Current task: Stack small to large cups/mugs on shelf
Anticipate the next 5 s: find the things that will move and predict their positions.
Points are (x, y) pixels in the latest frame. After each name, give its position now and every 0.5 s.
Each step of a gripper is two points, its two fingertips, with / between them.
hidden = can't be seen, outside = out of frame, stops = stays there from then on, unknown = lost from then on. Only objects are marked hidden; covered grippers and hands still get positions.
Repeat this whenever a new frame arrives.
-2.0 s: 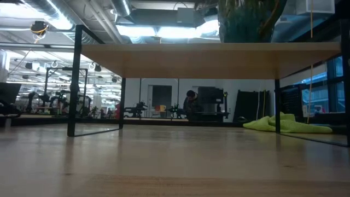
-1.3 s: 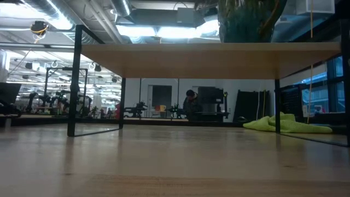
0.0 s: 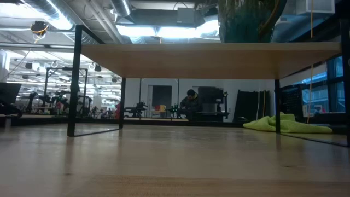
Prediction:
light blue mug: hidden hidden hidden hidden (23, 4) (96, 6) (153, 11) (173, 12) (176, 14) (178, 17) (180, 18)
robot's left gripper: outside outside outside outside outside outside outside (163, 17)/(163, 16) (174, 18)/(174, 17) (177, 26)/(177, 25) (176, 29)/(176, 29)

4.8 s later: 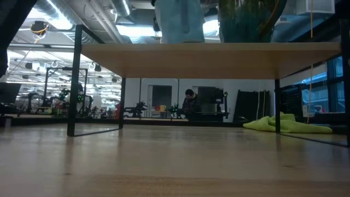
robot's left gripper: (177, 29)/(177, 28) (174, 30)/(174, 29) (177, 30)/(177, 29) (181, 27)/(182, 24) (181, 27)/(181, 23) (180, 18)/(181, 13) outside outside outside outside outside
robot's right gripper: outside outside outside outside outside outside outside outside outside outside (264, 2)/(273, 9)

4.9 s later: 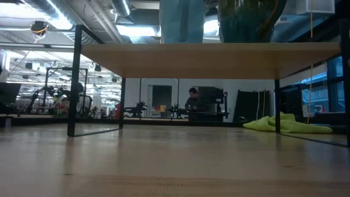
large green glazed mug: (249, 16) (249, 16) (249, 16) (249, 16) (251, 16) (253, 16) (255, 16) (257, 16) (259, 16) (263, 16) (263, 16)
robot's right gripper: (257, 2)/(265, 9) outside/(277, 3) outside/(279, 6) (260, 1)/(272, 11) (263, 5)/(270, 10) (265, 7)/(267, 9) (266, 9)/(269, 11) (265, 9)/(268, 11) (266, 7)/(268, 9) (273, 6)/(276, 8) (275, 3)/(278, 6)

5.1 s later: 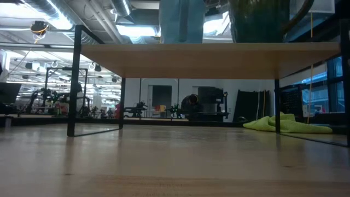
robot's left gripper: outside outside outside (130, 1)/outside (151, 20)/(148, 16) (154, 32)/(152, 29) stops
robot's right gripper: (274, 3)/(278, 7) (269, 4)/(277, 10) outside outside outside outside outside outside outside outside outside

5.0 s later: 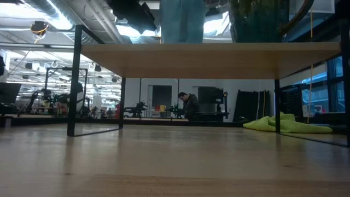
robot's left gripper: (155, 30)/(152, 27) (156, 29)/(153, 26) (156, 29)/(153, 25) (156, 29)/(153, 26) (156, 29)/(153, 26) (156, 29)/(153, 26) (156, 29)/(153, 26) (156, 29)/(153, 26) (144, 17)/(140, 12) outside outside
robot's right gripper: outside outside outside outside outside outside outside/(187, 0) outside outside outside outside

